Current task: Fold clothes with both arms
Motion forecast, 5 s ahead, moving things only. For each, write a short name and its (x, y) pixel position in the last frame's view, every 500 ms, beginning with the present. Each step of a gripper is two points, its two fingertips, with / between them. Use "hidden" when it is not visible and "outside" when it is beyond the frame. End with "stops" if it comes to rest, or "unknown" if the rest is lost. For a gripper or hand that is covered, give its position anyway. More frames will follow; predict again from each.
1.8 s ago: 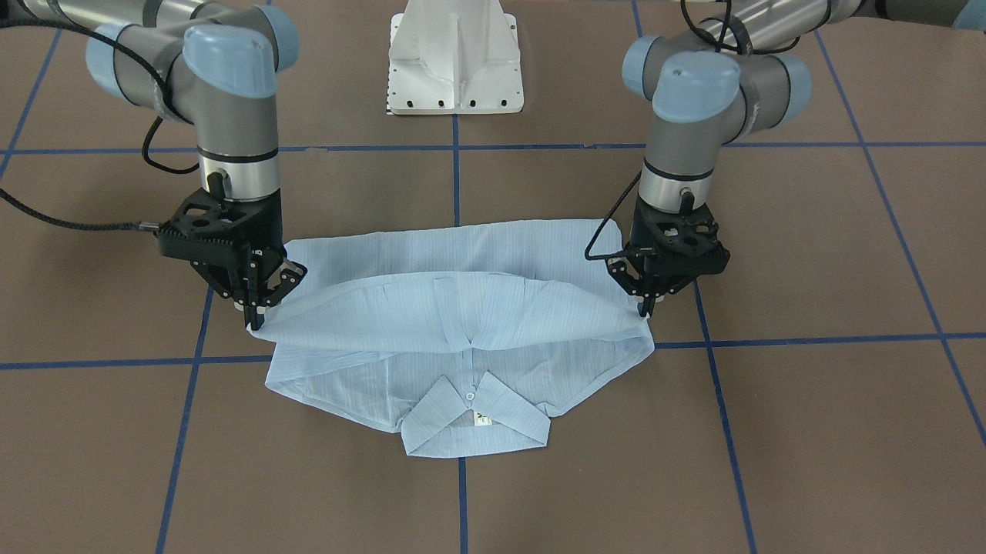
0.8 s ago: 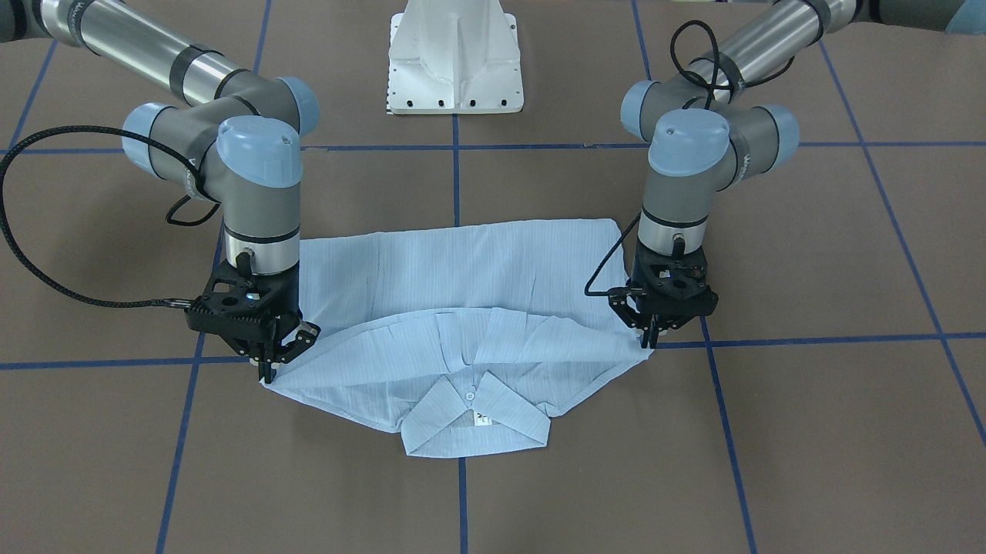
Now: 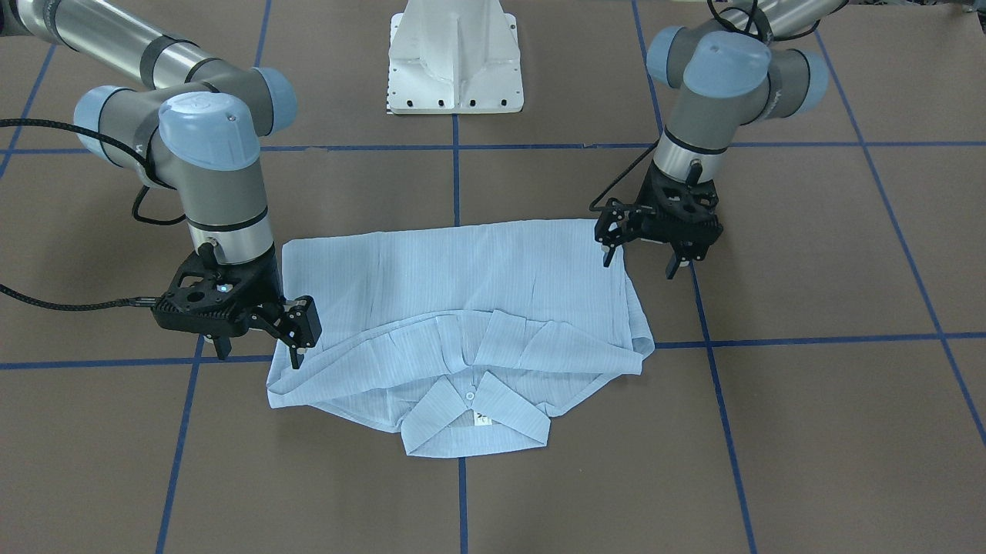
light blue collared shirt: (461, 326) (461, 326) (461, 326) (461, 326) (461, 326) (461, 326) (467, 326) (500, 346) (542, 373) (562, 386) (565, 388)
robot's left gripper: (667, 282)/(609, 270) (630, 227)/(578, 219) (623, 225)/(579, 222) (617, 230)/(579, 228) (614, 230)/(581, 228) (597, 227)/(587, 226) (613, 232)/(613, 232) (702, 292)/(701, 292) (737, 418)/(737, 418) (735, 492)/(728, 492) (801, 470)/(737, 457)
robot's right gripper: (296, 365)/(229, 356) (294, 356)/(227, 349) (293, 354)/(226, 347) (294, 353)/(227, 346) (295, 352)/(228, 345) (295, 352)/(227, 345) (297, 351)/(230, 344) (308, 346)/(242, 339) (330, 333)/(265, 328) (356, 315)/(293, 311) (413, 284)/(357, 275)

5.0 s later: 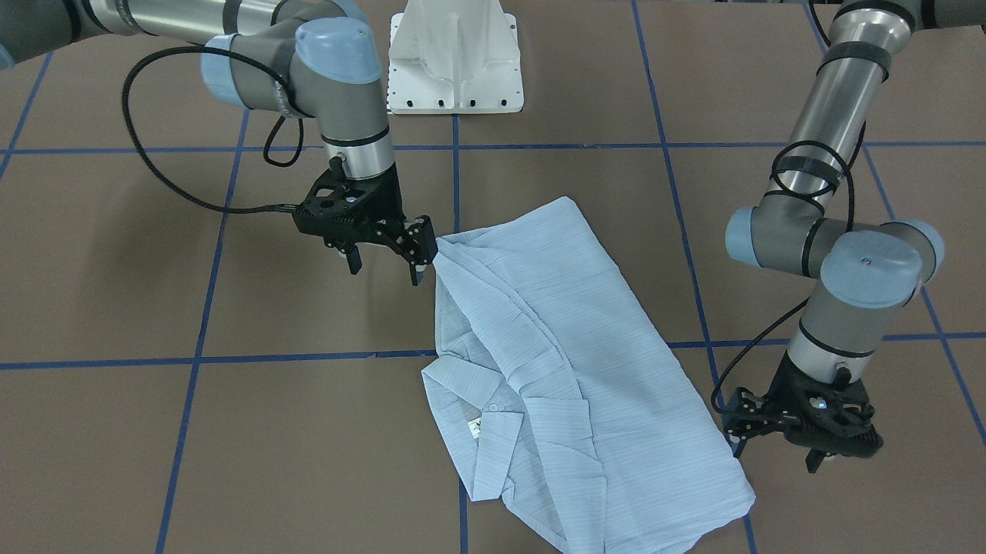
light blue collared shirt: (565, 388) (565, 388) (565, 388) (565, 388) (561, 385) (541, 369) (521, 351) (502, 325) (490, 309) stops
robot's left gripper: (804, 468)/(737, 454) (811, 458)/(742, 443) (811, 457)/(743, 442) (812, 456)/(744, 441) (812, 456)/(744, 441) (811, 456)/(743, 441) (811, 450)/(743, 434) (809, 447)/(741, 431) (809, 447)/(740, 431) (808, 447)/(739, 430) (796, 434)/(730, 415)
robot's right gripper: (416, 282)/(360, 271) (457, 258)/(412, 237) (471, 260)/(434, 239) (470, 257)/(437, 238) (456, 253)/(453, 251) (444, 246)/(444, 246) (397, 201)/(397, 200) (396, 156)/(396, 156) (398, 159)/(380, 155) (414, 188)/(358, 180) (460, 249)/(402, 242)

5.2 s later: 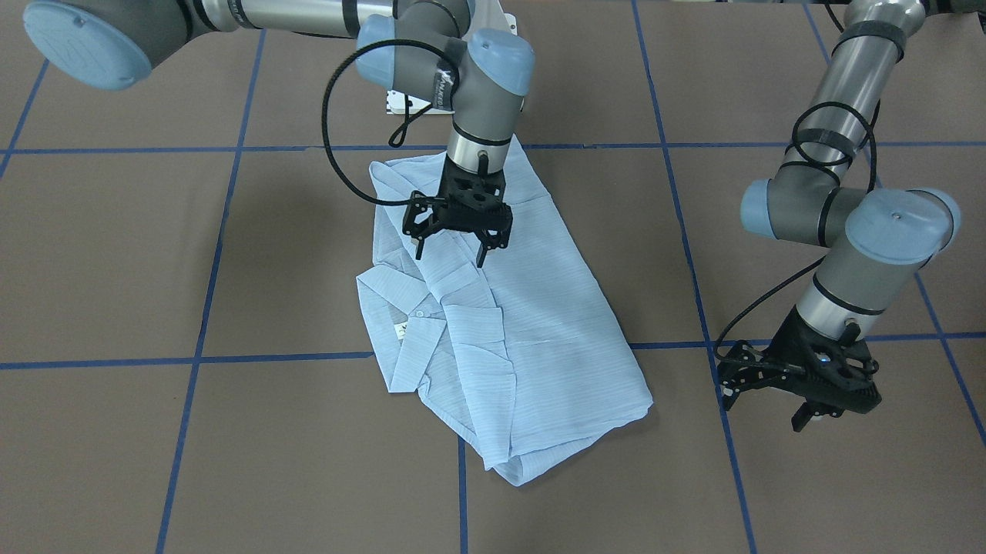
robot's left gripper: (792, 427)/(727, 408) (789, 423)/(726, 403) (791, 423)/(727, 403) (791, 423)/(727, 403) (791, 423)/(727, 403) (792, 419)/(729, 399) (790, 412)/(727, 393) (741, 344)/(685, 329) (650, 238)/(603, 229) (592, 187)/(552, 190) (556, 165)/(518, 168)
robot's right gripper: (475, 264)/(419, 257) (497, 285)/(447, 278) (492, 285)/(444, 280) (482, 286)/(436, 283) (445, 300)/(397, 297) (330, 337)/(274, 339) (303, 329)/(236, 334) (327, 281)/(258, 288) (324, 273)/(257, 280) stops

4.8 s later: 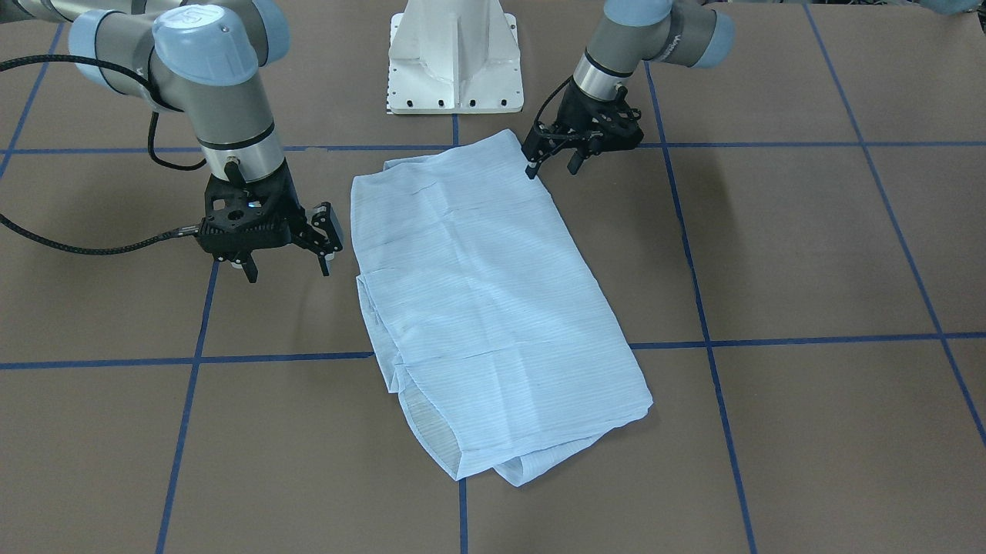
robot's left gripper: (568, 173)/(529, 176) (547, 158)/(512, 160) (536, 146)/(502, 148) (530, 147)/(499, 149) (527, 148)/(499, 149) (513, 149)/(507, 149) (512, 152)/(512, 152) (515, 155)/(515, 155) (522, 161)/(522, 161) stops
robot's right gripper: (325, 273)/(259, 279) (326, 273)/(260, 279) (326, 273)/(260, 279) (325, 273)/(259, 279) (325, 273)/(259, 279) (325, 273)/(259, 279) (345, 262)/(283, 260) (396, 219)/(348, 208) (403, 194)/(368, 182) (406, 176)/(378, 164) (408, 168)/(382, 155)

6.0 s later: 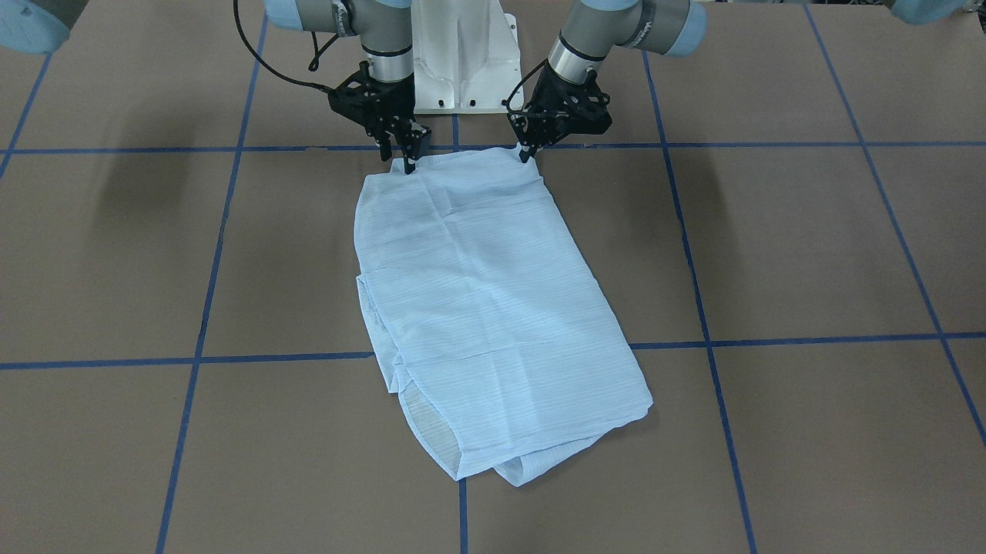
light blue collared shirt: (488, 311) (488, 311) (488, 311) (488, 311) (488, 311) (488, 311) (488, 311) (488, 311) (484, 290) (472, 237) (468, 212)
robot's left gripper: (524, 161)/(524, 161) (524, 161)/(524, 161) (524, 161)/(524, 161) (524, 161)/(524, 161) (524, 161)/(524, 161) (524, 161)/(524, 161) (524, 161)/(524, 161) (524, 161)/(524, 161) (518, 151)/(517, 151) (501, 84)/(501, 84) (506, 23)/(506, 23)
robot's right gripper: (409, 172)/(388, 161) (411, 177)/(387, 163) (414, 181)/(389, 164) (416, 184)/(391, 167) (413, 182)/(387, 164) (413, 180)/(387, 162) (411, 178)/(392, 165) (408, 173)/(408, 172) (404, 175)/(404, 175) (379, 119)/(379, 119) (368, 71)/(368, 71)

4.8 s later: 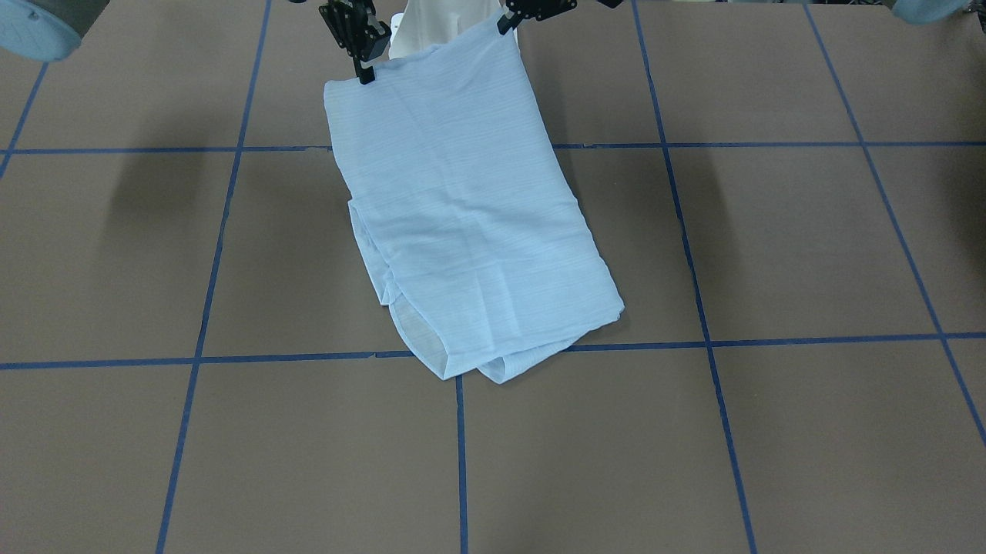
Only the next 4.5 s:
light blue collared shirt: (465, 209) (470, 216) (476, 227) (484, 245) (490, 257) (493, 262) (496, 266) (499, 269) stops
robot's left gripper: (502, 38)/(502, 38) (516, 57)/(516, 57) (555, 139)/(555, 139) (583, 175)/(582, 175) (608, 228)/(608, 228) (608, 274)/(607, 274) (623, 290)/(609, 292) (641, 272)/(589, 272) (645, 249)/(589, 245) (706, 258)/(647, 247)
robot's right gripper: (368, 84)/(368, 84) (390, 88)/(390, 88) (424, 149)/(424, 149) (462, 218)/(462, 218) (474, 274)/(474, 274) (477, 304)/(477, 304) (479, 317)/(474, 315) (508, 323)/(462, 312) (471, 301)/(413, 292) (364, 290)/(299, 286)

